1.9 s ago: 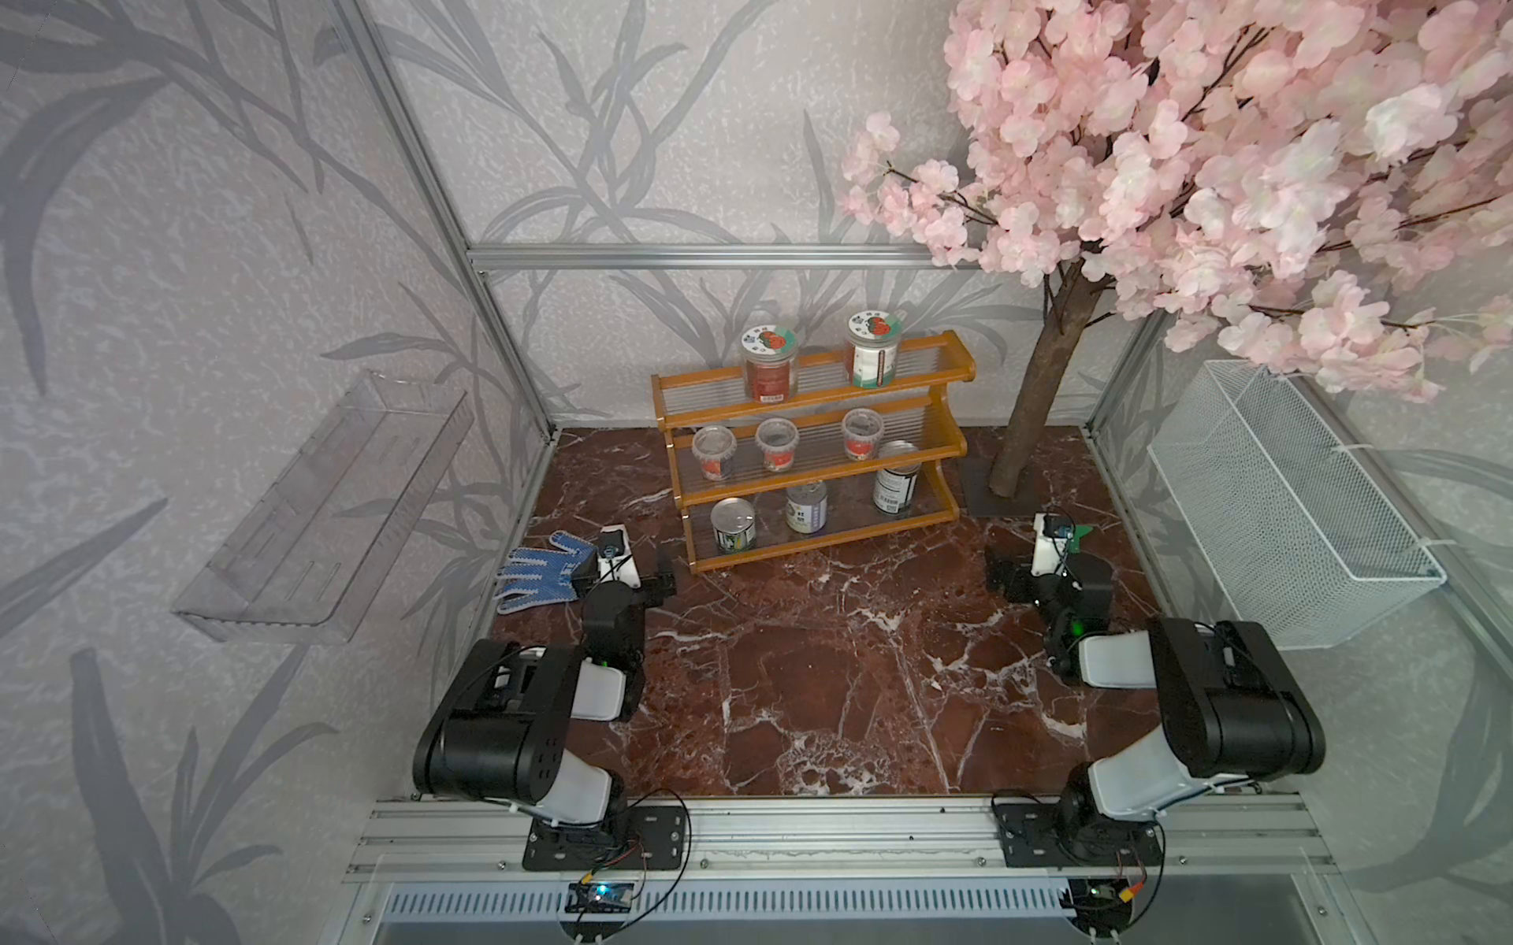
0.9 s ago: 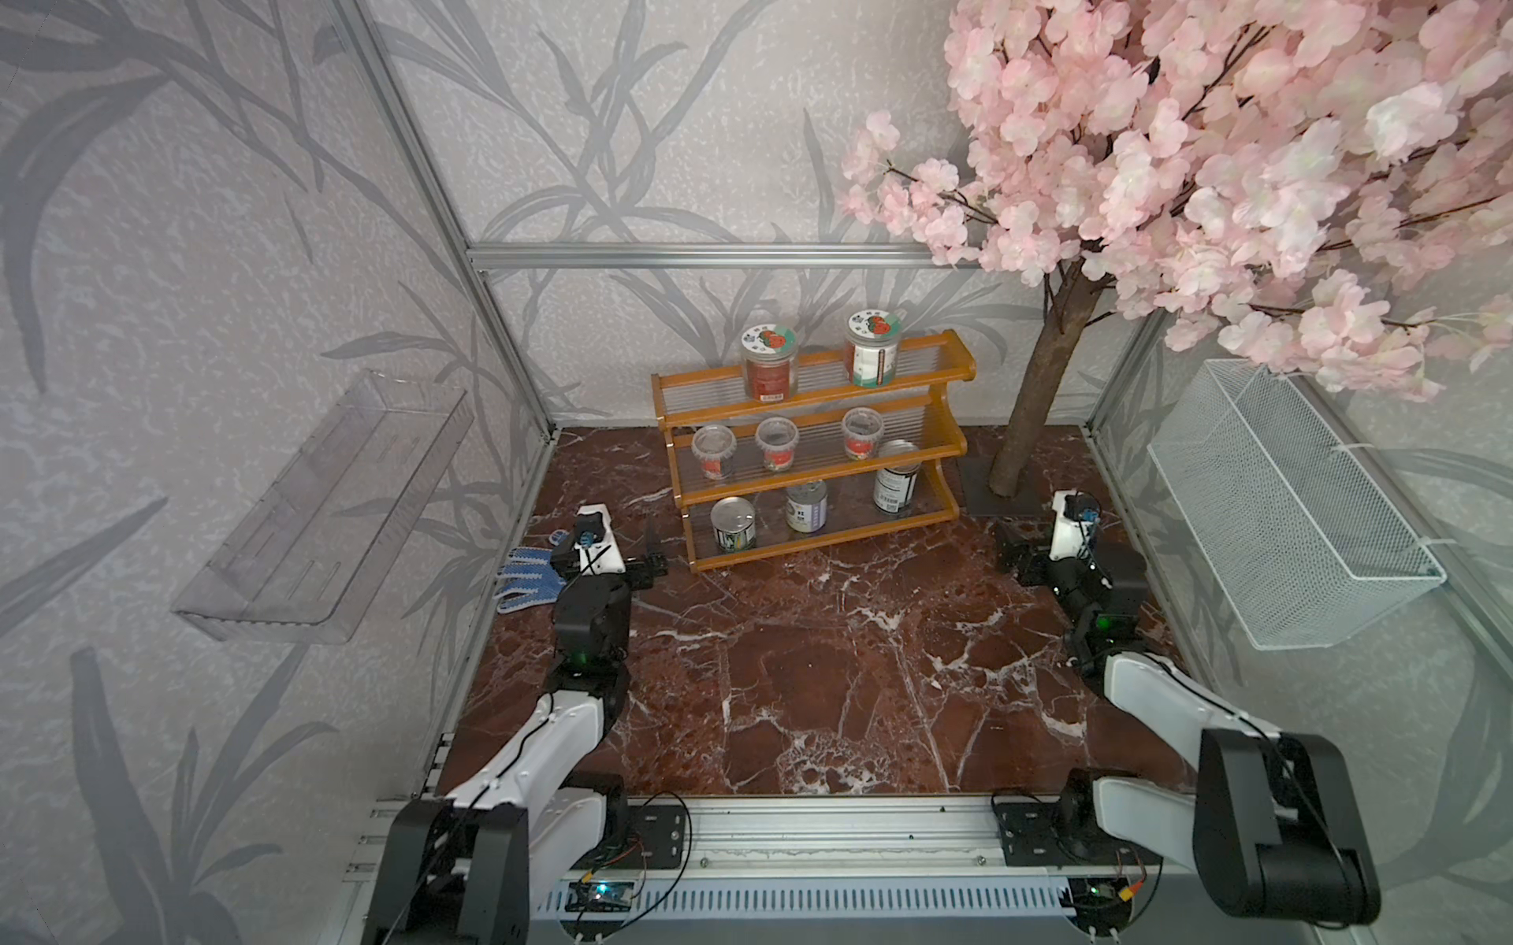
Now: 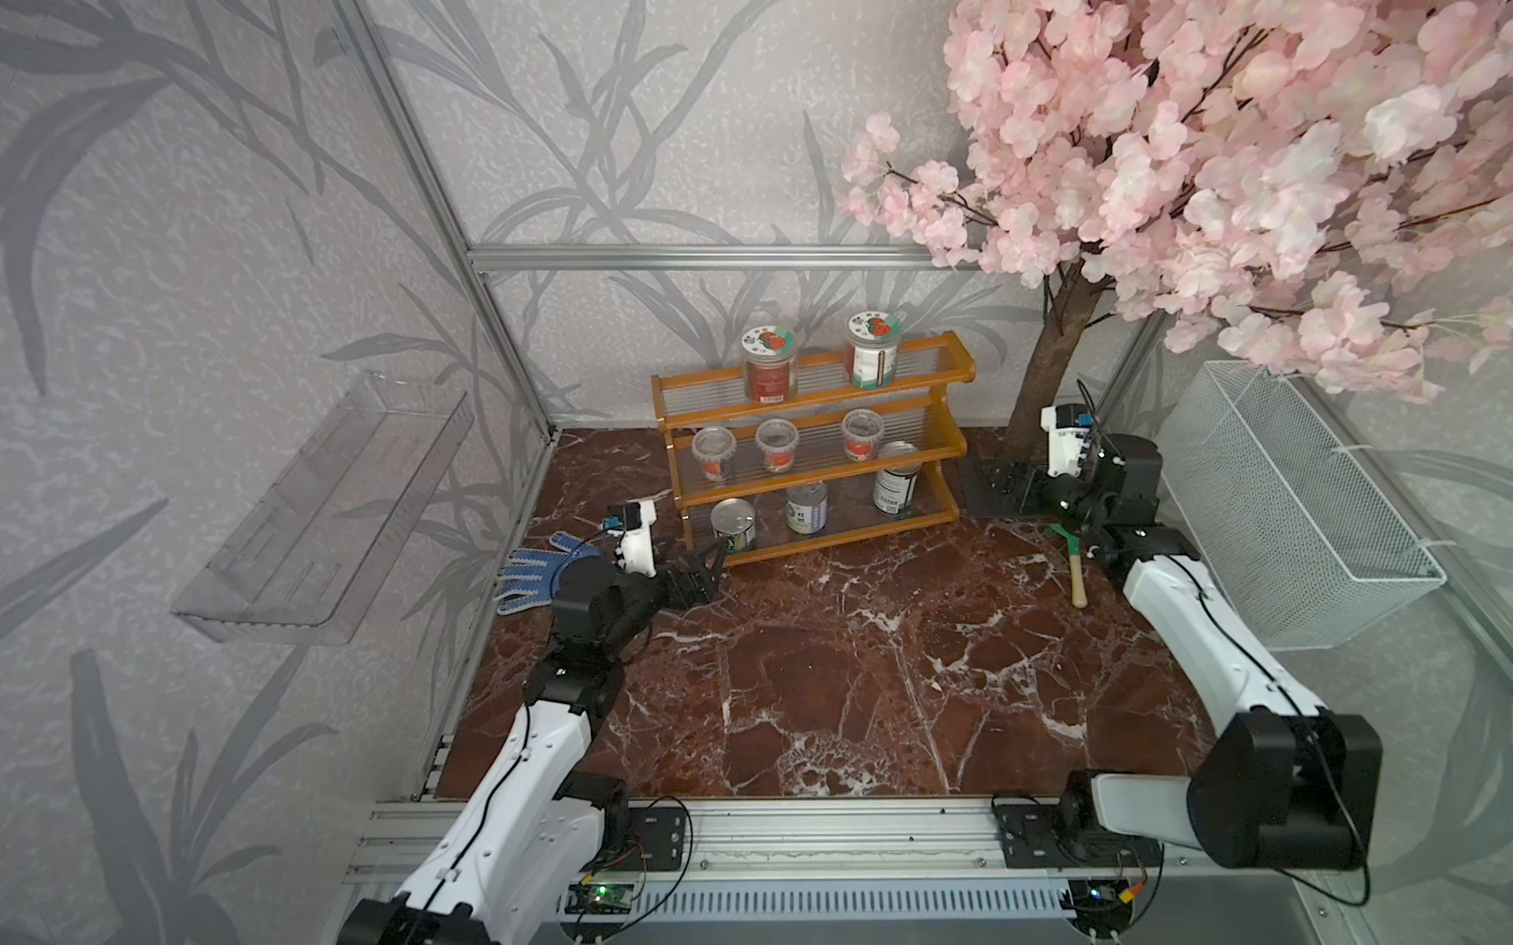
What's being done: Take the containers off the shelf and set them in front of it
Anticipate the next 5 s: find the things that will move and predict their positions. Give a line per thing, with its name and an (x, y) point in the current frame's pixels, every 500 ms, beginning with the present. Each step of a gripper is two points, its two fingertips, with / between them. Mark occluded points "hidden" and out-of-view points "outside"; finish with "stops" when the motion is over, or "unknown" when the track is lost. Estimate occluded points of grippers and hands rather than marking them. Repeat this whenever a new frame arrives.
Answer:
white-label jar with tomato lid: (872, 347) (872, 347) (872, 347) (872, 347) (884, 357) (877, 370) stops
clear cup with red contents: (863, 432) (863, 432) (863, 432) (863, 432) (872, 442) (861, 455) stops
tall white-label can: (896, 477) (896, 477) (896, 477) (896, 477) (905, 487) (897, 505) (892, 518) stops
robot's left gripper: (677, 536)/(726, 542) (703, 525)/(752, 534) (705, 526)/(755, 534) (708, 524)/(758, 531) (708, 525)/(759, 533) (708, 526)/(759, 535) (708, 527)/(759, 536) (708, 528)/(759, 538) (708, 528)/(759, 538) (707, 518)/(760, 531) (695, 467)/(754, 485)
robot's right gripper: (976, 463)/(1023, 464) (948, 448)/(990, 446) (946, 432)/(972, 428) (949, 430)/(958, 429) (959, 442)/(967, 441) (957, 465)/(965, 465) (957, 486)/(965, 486) (959, 482)/(967, 482) (959, 480)/(976, 480) (964, 482)/(1007, 482) (942, 502)/(1000, 482)

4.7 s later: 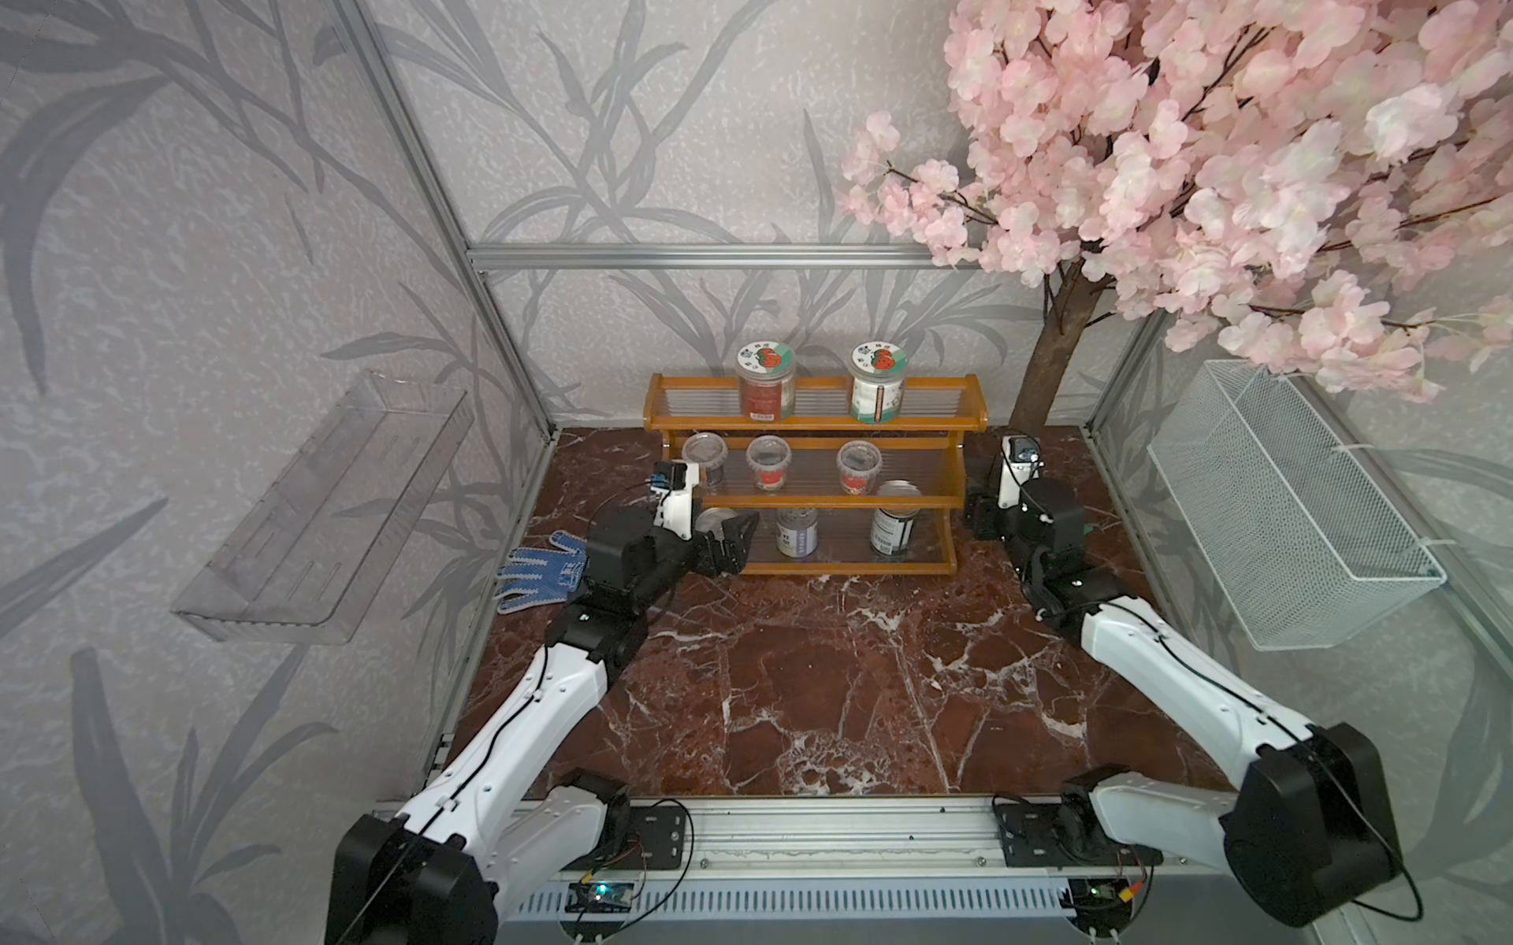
red-label jar with tomato lid: (766, 380) (766, 380) (766, 380) (766, 380) (772, 382) (789, 436) (773, 561) (718, 636) (713, 643) stops
robot's left gripper: (703, 503)/(758, 517) (698, 433)/(759, 453) (724, 369)/(785, 388) (744, 356)/(803, 372) (749, 359)/(799, 371) (778, 380)/(834, 404) (754, 561)/(808, 583) (690, 633)/(743, 637) (687, 629)/(741, 631) (679, 620)/(741, 621) (678, 589)/(742, 590)
robot's right gripper: (967, 481)/(1019, 479) (928, 522)/(975, 493) (933, 500)/(976, 465) (939, 503)/(984, 469) (941, 502)/(986, 468) (933, 497)/(971, 461) (917, 539)/(945, 505) (908, 563)/(934, 529) stops

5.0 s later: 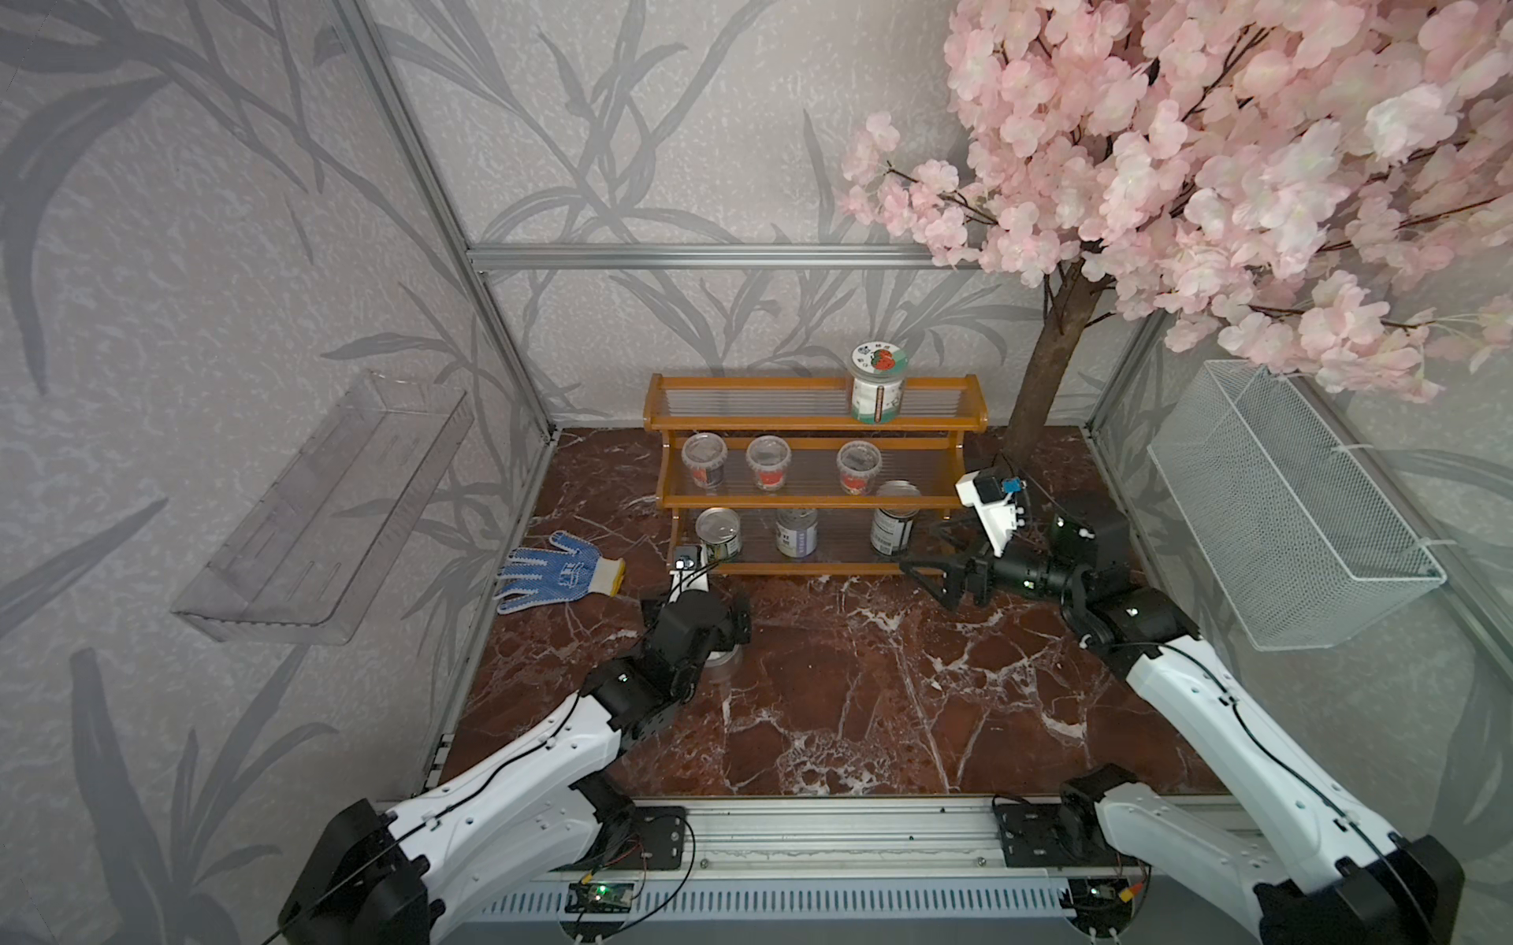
white-label jar with tomato lid: (877, 380) (877, 380) (877, 380) (877, 380) (877, 380) (873, 380) (879, 389) (893, 511) (827, 624) (806, 630) (798, 636)
robot's left gripper: (678, 589)/(742, 590) (735, 466)/(800, 489) (780, 424)/(838, 457) (784, 429)/(841, 462) (783, 436)/(839, 468) (780, 437)/(837, 469) (779, 438)/(835, 470) (777, 463)/(830, 499) (764, 486)/(816, 521) (756, 493)/(810, 527) (751, 495)/(804, 528)
robot's right gripper: (901, 564)/(930, 529) (907, 562)/(936, 526) (913, 549)/(947, 515) (902, 430)/(946, 401) (863, 386)/(907, 364) (847, 374)/(886, 355) (850, 389)/(888, 362) (872, 521)/(902, 477) (810, 642)/(833, 594) (784, 647)/(807, 602) (777, 657)/(798, 607)

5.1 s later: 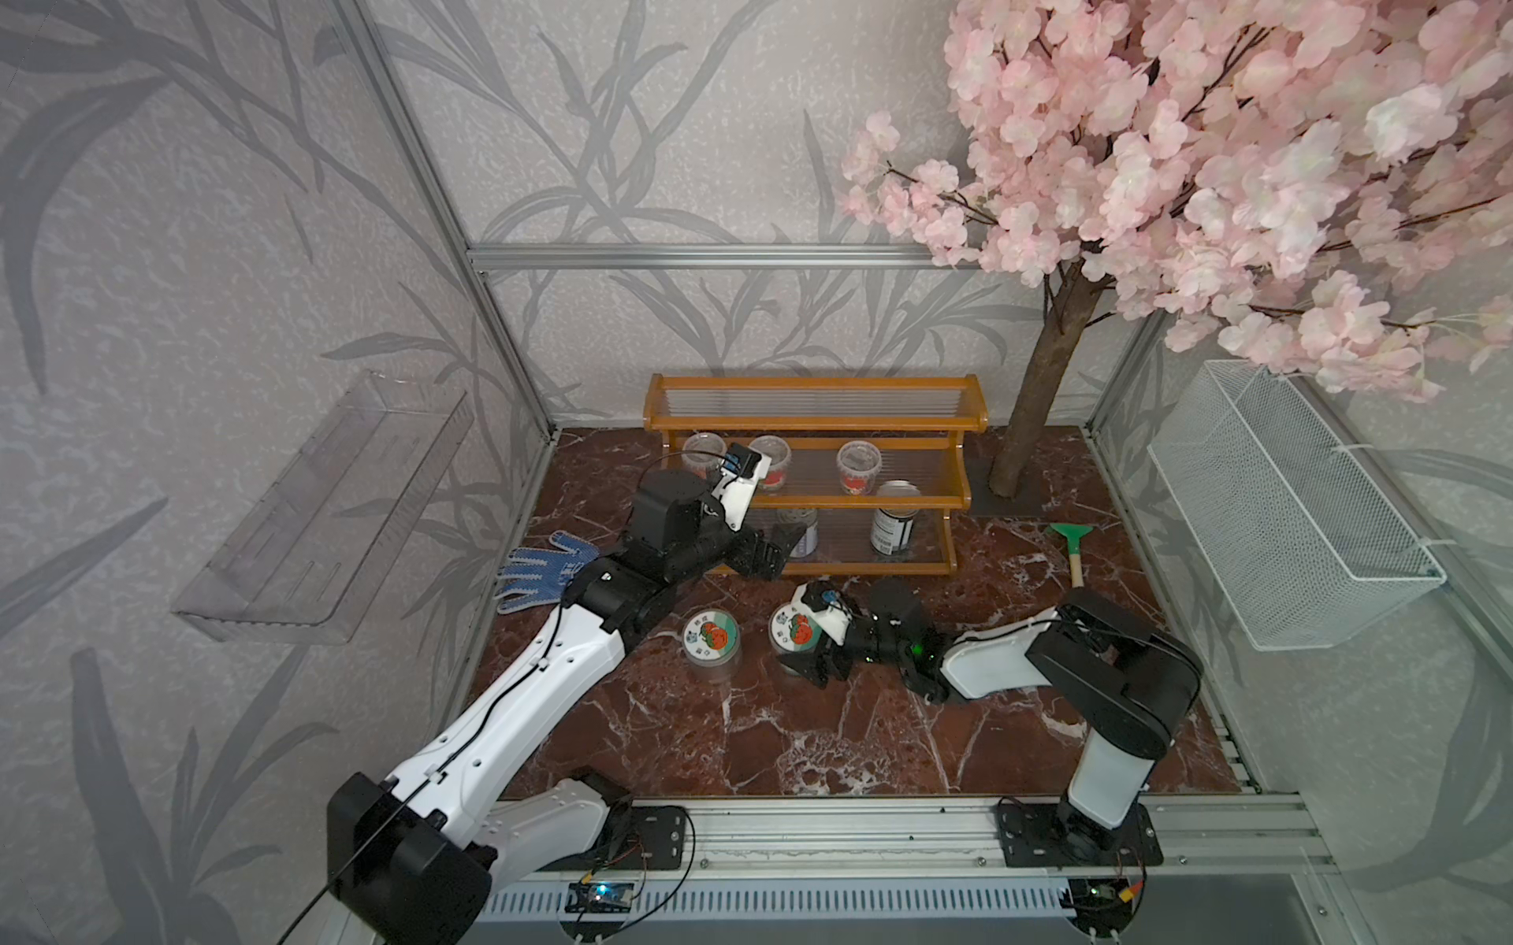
clear cup with red contents: (858, 465) (858, 465) (858, 465) (858, 465) (858, 465) (858, 465) (858, 465) (858, 465) (858, 465) (868, 475) (866, 584)
robot's right gripper: (778, 659)/(799, 608) (779, 664)/(800, 610) (782, 671)/(803, 614) (785, 664)/(808, 606) (804, 619)/(836, 566) (854, 487)/(908, 460) (841, 476)/(893, 453) (839, 470)/(881, 451) (840, 469)/(878, 451) (847, 485)/(883, 459) (854, 626)/(879, 588)

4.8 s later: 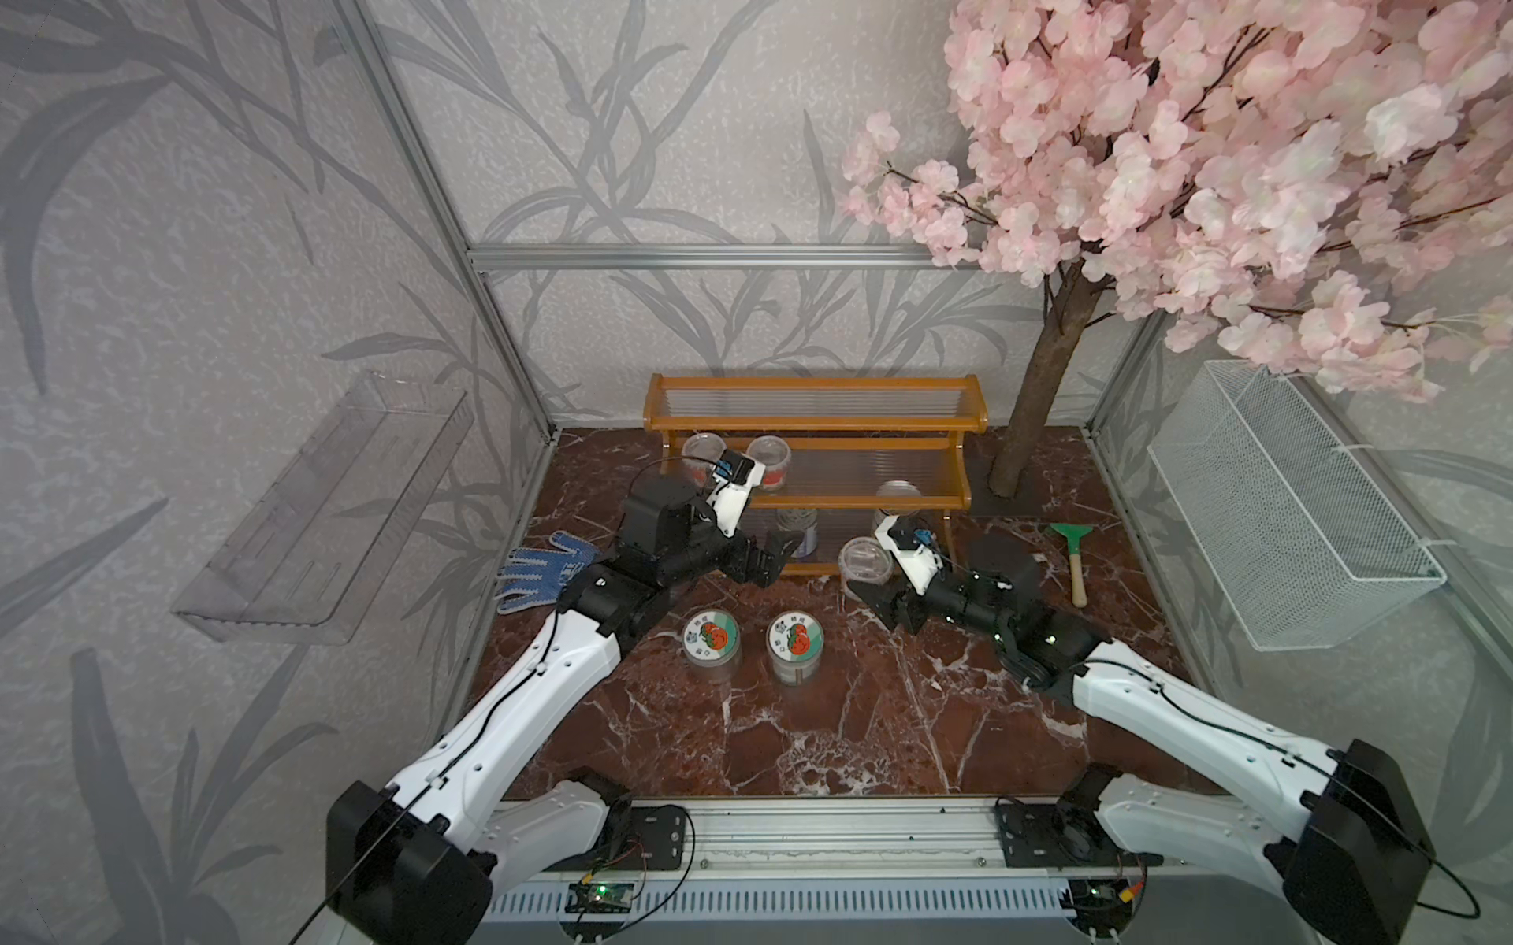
clear cup with red contents: (865, 567) (868, 618) (872, 643) stops
robot's left gripper: (750, 504)/(801, 536) (749, 525)/(797, 559) (746, 535)/(794, 569) (747, 537)/(795, 570) (741, 534)/(792, 566) (729, 512)/(785, 535) (729, 489)/(788, 498) (738, 461)/(796, 464) stops
robot's right gripper: (850, 582)/(878, 545) (857, 662)/(882, 628) (855, 661)/(885, 624) (856, 661)/(890, 618) (872, 623)/(918, 580) (862, 551)/(911, 511) (889, 539)/(941, 503) (906, 531)/(960, 498) stops

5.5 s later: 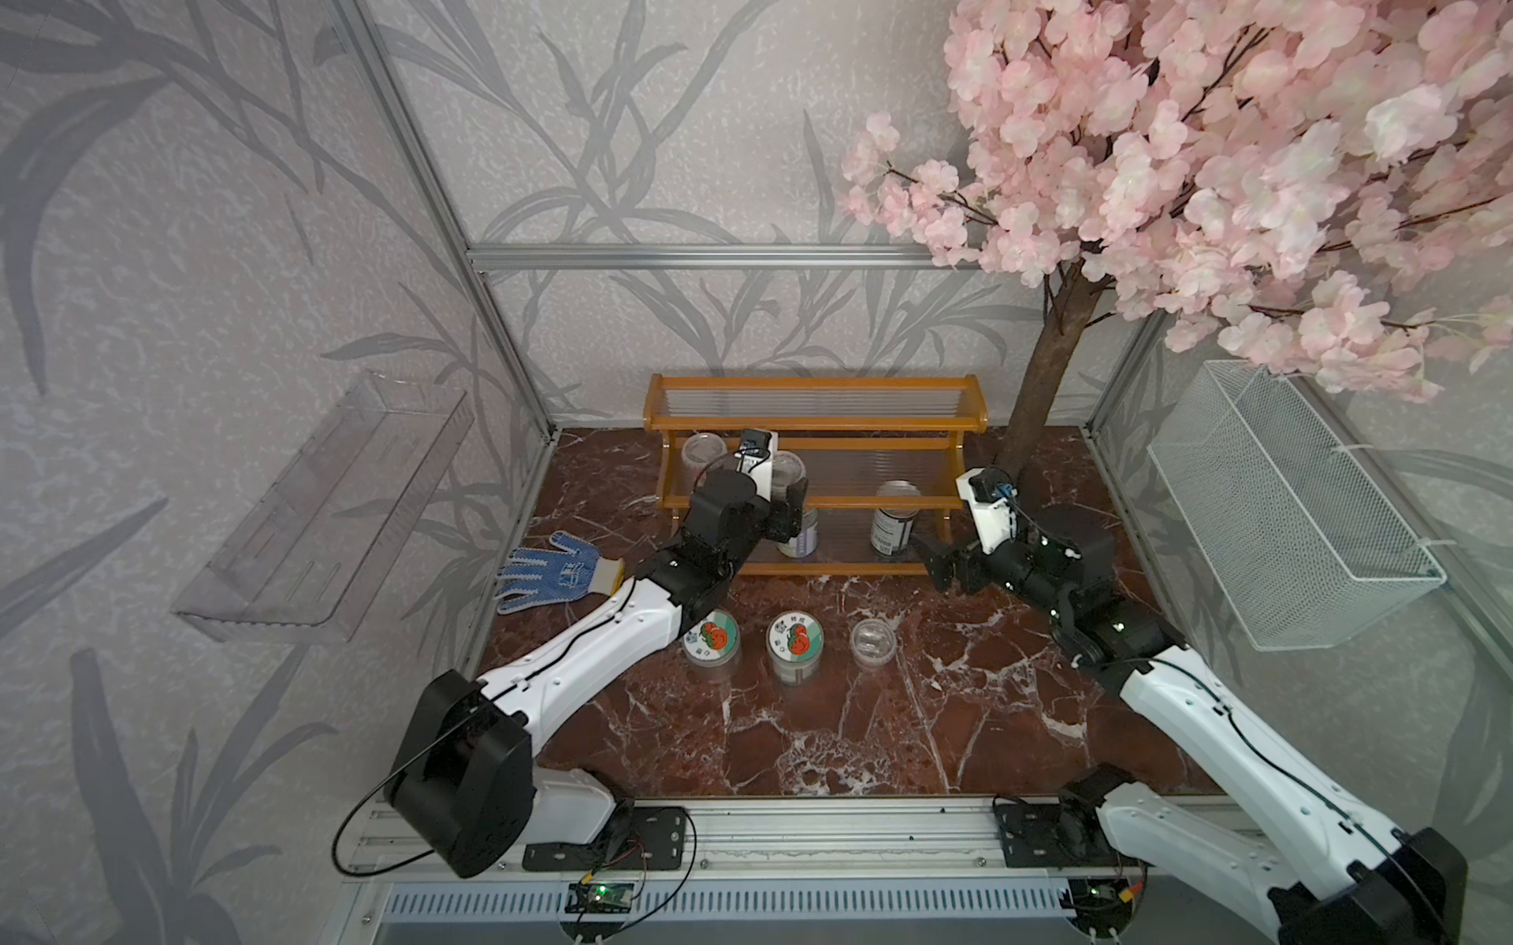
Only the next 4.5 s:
clear cup with red contents: (783, 480) (871, 565) (945, 629) (965, 634) (956, 631) stops
robot's left gripper: (761, 472)/(805, 483) (862, 545)/(901, 577) (932, 614)/(961, 653) (955, 613)/(981, 653) (945, 612)/(971, 649) (943, 617)/(969, 656) (941, 624)/(965, 665) (939, 624)/(965, 669) (916, 565)/(952, 615) (724, 507)/(785, 521)
robot's right gripper: (912, 537)/(965, 504) (950, 542)/(1006, 516) (982, 553)/(1041, 533) (1001, 582)/(1064, 568) (1007, 585)/(1072, 572) (1004, 582)/(1069, 570) (1000, 582)/(1065, 569) (999, 582)/(1063, 569) (994, 576)/(1056, 562) (977, 572)/(1032, 557)

